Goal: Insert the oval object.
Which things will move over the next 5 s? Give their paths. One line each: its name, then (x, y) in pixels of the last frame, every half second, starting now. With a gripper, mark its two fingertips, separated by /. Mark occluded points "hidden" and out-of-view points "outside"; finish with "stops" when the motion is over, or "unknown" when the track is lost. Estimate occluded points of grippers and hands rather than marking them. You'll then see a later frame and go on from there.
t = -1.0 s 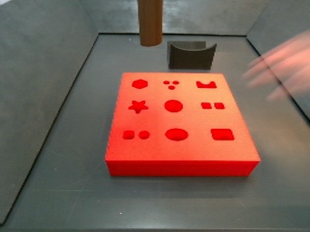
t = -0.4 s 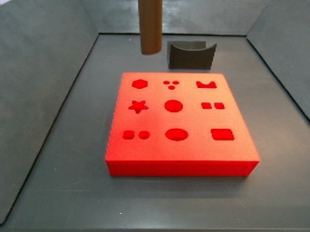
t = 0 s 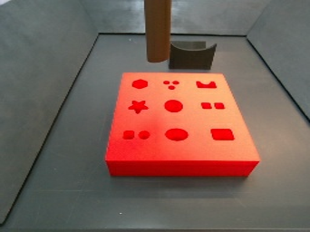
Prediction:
brown oval peg: (158, 6) (155, 19) (154, 28) (165, 41) (178, 55) (196, 59) (189, 76) (192, 84) (187, 89) (184, 91) (184, 93)
gripper: outside outside (163, 6)/(141, 0) (181, 14)/(156, 8) (194, 30)/(167, 21) (214, 36)/(185, 28) (207, 57)/(180, 47) (207, 68)/(183, 56) (199, 72)/(178, 59) (197, 80)/(176, 67) (197, 78)/(177, 66)

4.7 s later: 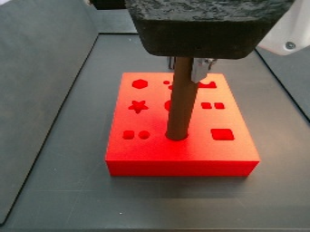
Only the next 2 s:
brown oval peg: (184, 91) (183, 95) (184, 100) (184, 111) (184, 114)
gripper: (198, 78)/(177, 65) (195, 82)/(175, 69) (196, 94)/(178, 80) (197, 109)/(181, 94) (196, 109)/(182, 93)

